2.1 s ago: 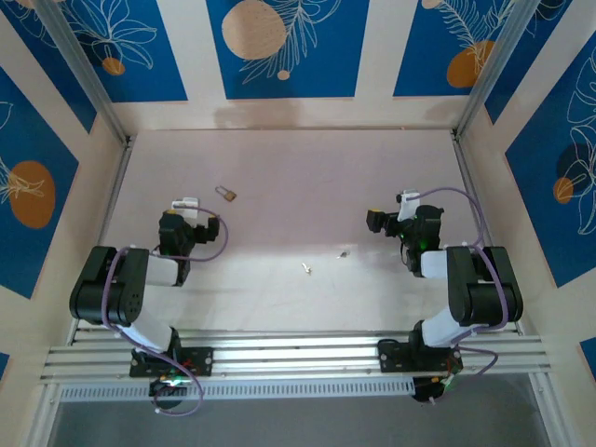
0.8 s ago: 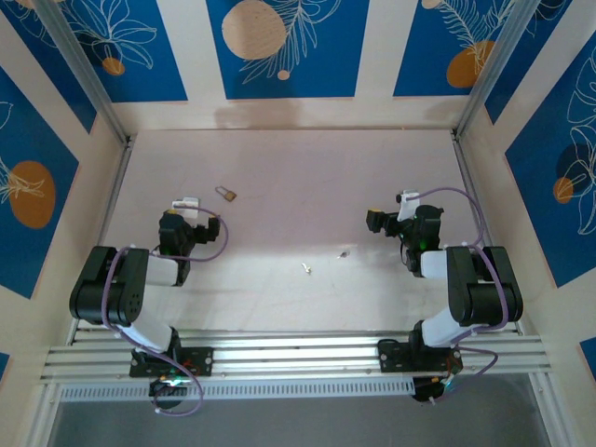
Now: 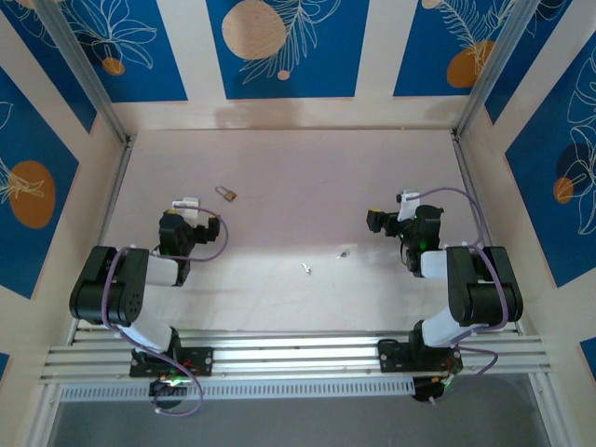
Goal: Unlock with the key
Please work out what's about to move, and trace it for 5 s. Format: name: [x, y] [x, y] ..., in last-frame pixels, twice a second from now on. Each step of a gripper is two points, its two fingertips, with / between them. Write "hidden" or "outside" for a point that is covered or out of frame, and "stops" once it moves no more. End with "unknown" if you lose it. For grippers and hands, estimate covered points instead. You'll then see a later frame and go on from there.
robot's left gripper: [180, 211]/[212, 214] [181, 211]/[212, 214] [182, 211]/[213, 214] [182, 211]/[213, 214] [182, 211]/[213, 214] [169, 187]/[204, 188] [158, 172]/[182, 149] [222, 181]/[242, 158] [223, 204]/[239, 186] [223, 207]/[234, 193] [223, 207]/[233, 196]
robot's right gripper: [373, 209]/[401, 206] [373, 209]/[402, 206] [373, 209]/[402, 206] [373, 209]/[402, 206] [373, 209]/[402, 206] [375, 205]/[404, 204] [413, 162]/[434, 178] [378, 192]/[400, 210] [378, 198]/[399, 216] [378, 199]/[398, 217] [379, 194]/[399, 211]

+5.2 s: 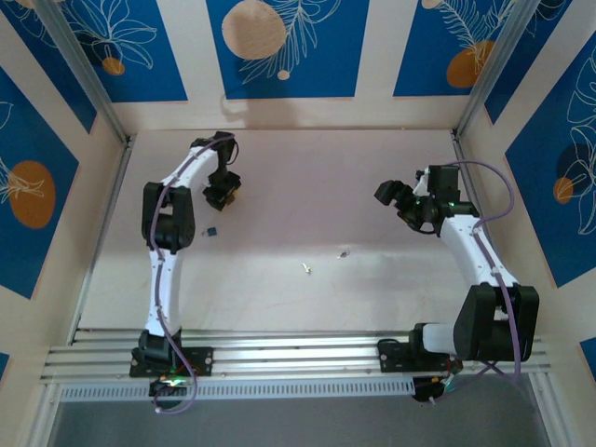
brass padlock: [226, 195] [227, 196] [228, 197] [229, 198] [233, 198] [233, 205] [244, 223] [262, 245] [270, 252] [275, 250] [276, 250]
robot's left gripper: [223, 208]/[232, 197] [225, 214]/[236, 203] [220, 202]/[239, 191] [221, 200]/[241, 194] [229, 199]/[241, 195] [232, 207]/[239, 205] [240, 222]/[247, 220] [262, 254]/[271, 252] [264, 255]/[283, 249] [265, 244]/[296, 237] [238, 227]/[272, 226]
robot's right gripper: [378, 195]/[398, 212] [379, 197]/[399, 213] [379, 199]/[399, 216] [379, 199]/[400, 217] [380, 199]/[400, 216] [382, 199]/[402, 216] [381, 199]/[400, 217] [363, 213]/[385, 228] [359, 222]/[382, 236] [351, 233]/[376, 243] [339, 248]/[354, 251]

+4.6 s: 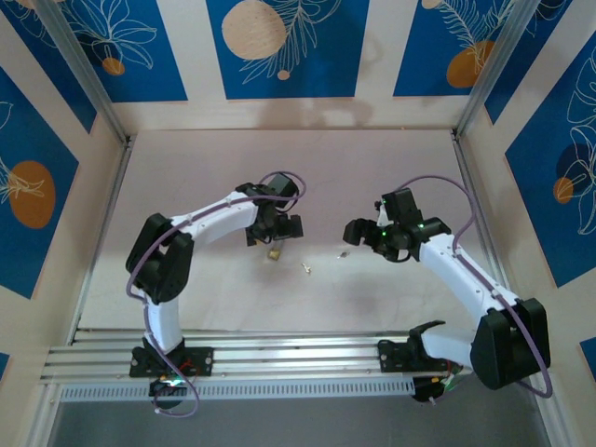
small silver key: [306, 268] [306, 268] [306, 268] [306, 268] [309, 268] [311, 268] [310, 268] [311, 259] [311, 250] [320, 239] [328, 228]
robot's left gripper: [262, 240]/[294, 235] [233, 227]/[267, 226] [229, 232]/[263, 230] [229, 232]/[263, 231] [227, 233]/[261, 230] [227, 233]/[261, 230] [227, 233]/[261, 230] [229, 230]/[263, 229] [235, 220]/[267, 225] [264, 202]/[291, 224] [307, 218]/[320, 241]
robot's right gripper: [348, 237]/[373, 246] [335, 252]/[342, 253] [313, 264]/[320, 264] [308, 270]/[314, 270] [308, 270]/[312, 271] [308, 270]/[313, 270] [309, 269]/[310, 269] [310, 261]/[310, 261] [315, 247]/[315, 247] [325, 236]/[325, 236] [334, 224]/[335, 224]

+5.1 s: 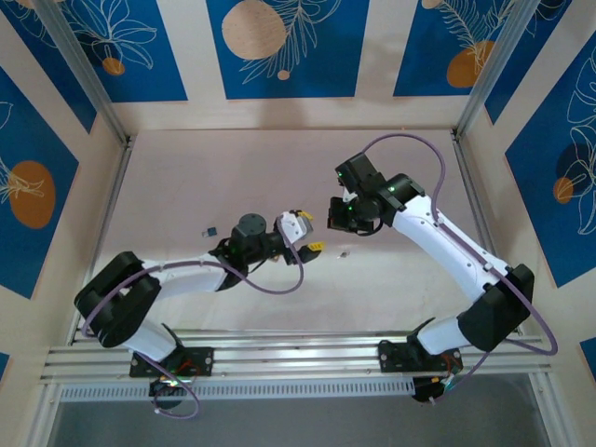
small silver key: [330, 225] [328, 223] [328, 223] [328, 223] [327, 223] hidden [313, 208] [317, 211] [324, 218] [330, 224] [333, 224]
robot's left gripper: [313, 220]/[324, 242] [323, 221]/[331, 235] [326, 223]/[330, 230] [328, 224]/[330, 227] [328, 224]/[328, 224] [320, 220]/[320, 220] [305, 209]/[305, 210] [315, 209]/[315, 209] [324, 216]/[324, 216] [327, 221]/[327, 221] [329, 219]/[329, 219]
robot's right gripper: [334, 223]/[335, 223] [332, 222]/[332, 222] [332, 221]/[332, 221] [331, 220]/[331, 220] [332, 220]/[333, 220] [339, 214]/[348, 217] [349, 209]/[357, 217] [358, 210]/[368, 220] [348, 204]/[353, 209] [339, 211]/[344, 216] [335, 222]/[338, 229]

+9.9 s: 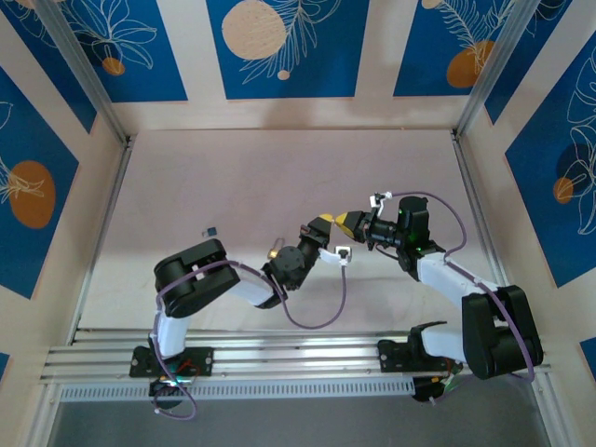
small silver key: [335, 222] [344, 217] [349, 220] [352, 223] stops
robot's left gripper: [330, 217]/[330, 217] [321, 215]/[321, 225] [283, 193]/[294, 210] [262, 243]/[276, 255] [269, 233]/[286, 246] [255, 229]/[271, 240] [247, 236]/[263, 246] [244, 237]/[260, 247] [245, 234]/[261, 245] [244, 240]/[259, 251] [244, 240]/[260, 251]
robot's right gripper: [337, 220]/[337, 220] [347, 215]/[347, 215] [353, 217]/[353, 217] [354, 221]/[355, 222] stops

